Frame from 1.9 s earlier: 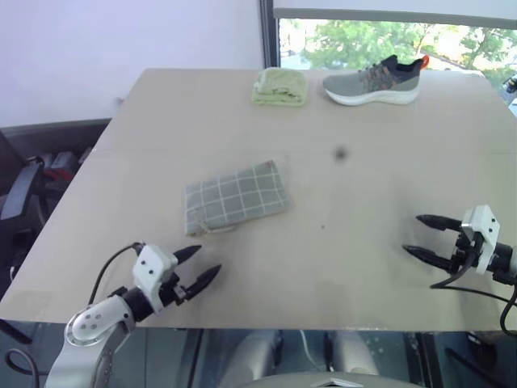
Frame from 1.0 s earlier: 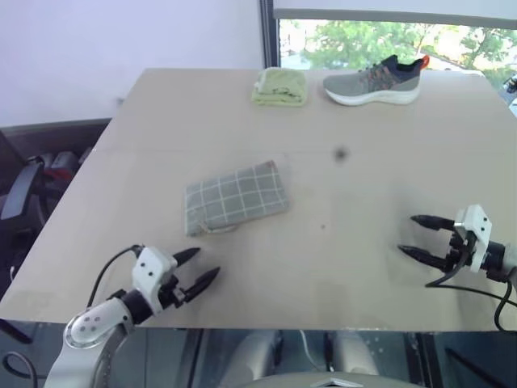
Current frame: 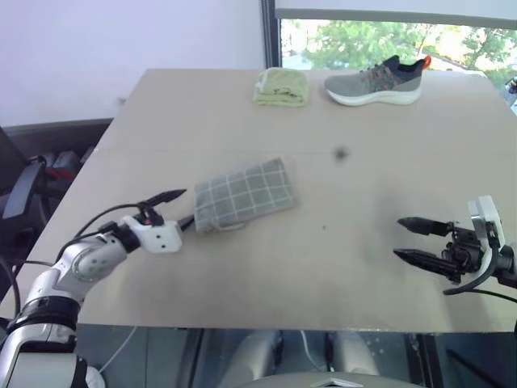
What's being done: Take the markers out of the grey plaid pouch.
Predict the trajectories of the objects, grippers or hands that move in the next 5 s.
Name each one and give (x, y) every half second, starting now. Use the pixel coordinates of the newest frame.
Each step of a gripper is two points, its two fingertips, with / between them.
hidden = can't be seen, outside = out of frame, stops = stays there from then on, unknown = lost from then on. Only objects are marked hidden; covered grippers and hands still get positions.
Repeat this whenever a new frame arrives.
grey plaid pouch: (245, 196) (258, 193) (262, 193) (266, 188) (267, 185) (279, 183) (302, 187) (318, 197) stops
left gripper: (187, 190)/(200, 215) (230, 211)/(233, 239) (249, 213)/(252, 240) (255, 206)/(260, 231) (248, 198)/(258, 221) (257, 202)/(262, 216) (278, 209)/(277, 218) (291, 217)/(289, 227) stops
right gripper: (397, 221)/(393, 251) (402, 219)/(395, 248) (402, 216)/(394, 245) (401, 214)/(393, 242) (394, 209)/(385, 238) (368, 192)/(354, 222) (328, 193)/(318, 230) (308, 211)/(306, 224) (314, 210)/(312, 223) (315, 212)/(311, 228) (318, 209)/(317, 216)

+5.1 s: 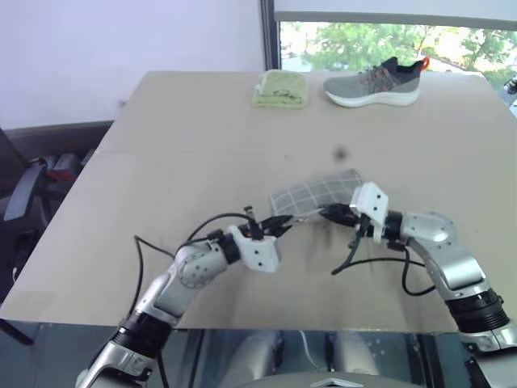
grey plaid pouch: (318, 196) (311, 192) (314, 192) (317, 191) (322, 188) (334, 192) (336, 199) (333, 200) (329, 197) (325, 192) (336, 199)
left gripper: (293, 216)/(292, 225) (291, 213)/(290, 222) (291, 211)/(291, 219) (293, 209)/(293, 217) (297, 203)/(298, 211) (305, 202)/(306, 209) (304, 202)/(305, 209) (305, 202)/(306, 209) (307, 200)/(307, 208) (310, 198)/(310, 206) (311, 198)/(312, 205)
right gripper: (318, 208)/(318, 213) (366, 185)/(365, 190) (420, 166)/(396, 173) (407, 176)/(383, 184) (347, 209)/(346, 212) (345, 199)/(344, 202) (354, 199)/(351, 203) (349, 209)/(346, 212) (346, 207)/(340, 215) (349, 195)/(335, 218) (351, 198)/(338, 207)

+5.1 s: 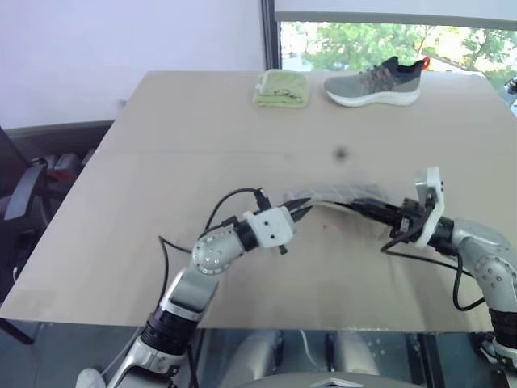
grey plaid pouch: (338, 201) (339, 200) (342, 198) (354, 199) (357, 201) (356, 203) (356, 205) (358, 206) (364, 203) stops
left gripper: (311, 198)/(313, 205) (311, 198)/(313, 206) (321, 204)/(322, 212) (338, 204)/(341, 210) (346, 203)/(349, 207) (345, 205)/(348, 208) (343, 207)/(346, 211) (341, 207)/(344, 211) (338, 202)/(341, 205) (341, 206)/(345, 209) (342, 207)/(345, 211)
right gripper: (351, 200)/(339, 204) (343, 203)/(335, 203) (345, 197)/(335, 210) (359, 193)/(355, 220) (359, 194)/(361, 218) (354, 199)/(358, 214) (355, 200)/(360, 216) (358, 200)/(361, 216) (359, 199)/(360, 209) (362, 202)/(364, 210) (362, 203)/(364, 211)

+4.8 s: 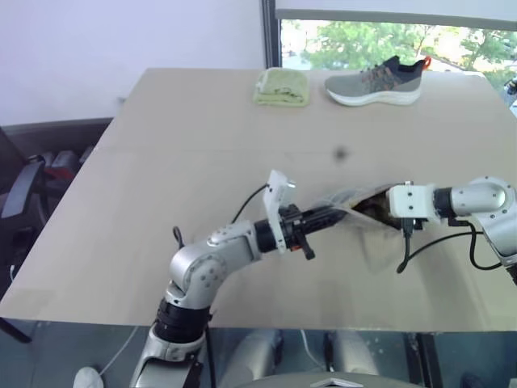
grey plaid pouch: (362, 207) (365, 203) (368, 200) (370, 218) (363, 230) (356, 234) (351, 233) (345, 229) (343, 225) stops
left gripper: (344, 209)/(347, 213) (339, 204)/(342, 208) (335, 200)/(338, 203) (350, 220)/(353, 225) (343, 235)/(346, 240) (330, 242)/(333, 246) (326, 244)/(328, 248) (318, 236)/(320, 240) (311, 228)/(314, 231) stops
right gripper: (363, 204)/(365, 212) (360, 202)/(362, 209) (352, 196)/(352, 201) (363, 214)/(367, 222) (353, 228)/(361, 241) (339, 238)/(346, 249) (338, 237)/(341, 244) (339, 224)/(340, 231) (343, 213)/(343, 224) (344, 212)/(347, 227) (345, 211)/(351, 231)

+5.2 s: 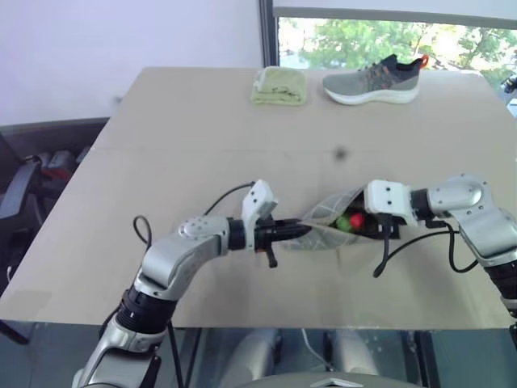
grey plaid pouch: (343, 220) (343, 221) (341, 220) (334, 217) (327, 214) (322, 213) (323, 214) (331, 218) (340, 222) stops
black marker with red cap: (348, 223) (350, 229) hidden hidden hidden hidden hidden hidden (364, 214) (374, 204) (412, 192)
right gripper: (345, 210)/(352, 232) (351, 209)/(361, 233) (339, 219)/(347, 230) (325, 223)/(334, 233) (317, 225)/(328, 236) (310, 229)/(317, 238) (311, 230)/(315, 236) (328, 223)/(331, 229) (345, 209)/(347, 216) (358, 197)/(359, 205) (403, 188)/(406, 195)

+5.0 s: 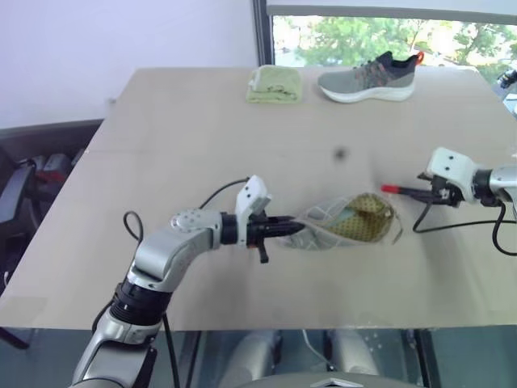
grey plaid pouch: (340, 221) (338, 221) (336, 221) (349, 219) (361, 225) (356, 229) (349, 229) (348, 222) (347, 198) (340, 164) (341, 162)
green highlighter: (338, 221) hidden hidden hidden hidden hidden hidden (344, 224) (348, 200) (355, 166) (354, 133)
left gripper: (303, 223)/(305, 226) (303, 223)/(305, 226) (303, 223)/(305, 226) (327, 223)/(329, 227) (337, 233)/(340, 237) (327, 238)/(330, 242) (316, 237)/(319, 240) (313, 232)/(316, 235) (304, 225)/(307, 229) (294, 197)/(297, 201) (288, 190)/(291, 194)
right gripper: (403, 188)/(406, 195) (387, 187)/(383, 211) (350, 206)/(355, 224) (337, 221)/(345, 236) (331, 235)/(338, 246) (327, 239)/(332, 248) (331, 234)/(334, 241) (338, 215)/(340, 223) (339, 187)/(339, 203) (353, 154)/(347, 169) (355, 120)/(347, 129)

